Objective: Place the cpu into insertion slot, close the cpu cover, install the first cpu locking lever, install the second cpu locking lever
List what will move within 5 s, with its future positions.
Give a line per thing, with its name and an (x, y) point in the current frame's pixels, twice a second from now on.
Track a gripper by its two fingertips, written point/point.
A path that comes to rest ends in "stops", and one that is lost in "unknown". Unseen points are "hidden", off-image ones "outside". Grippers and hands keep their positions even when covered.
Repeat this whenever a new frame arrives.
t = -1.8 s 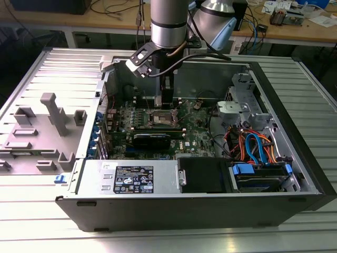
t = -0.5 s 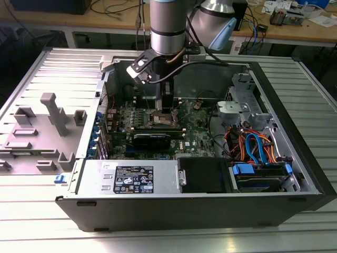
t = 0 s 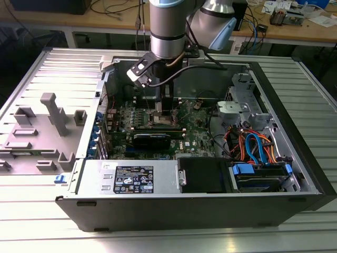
silver cpu chip: (163, 108) (163, 109) (163, 112) (163, 114) (162, 116) stops
gripper: (166, 114)/(165, 104) (166, 117)/(165, 107) (166, 118)/(165, 107) (165, 121)/(165, 111) (165, 123)/(164, 113) stops

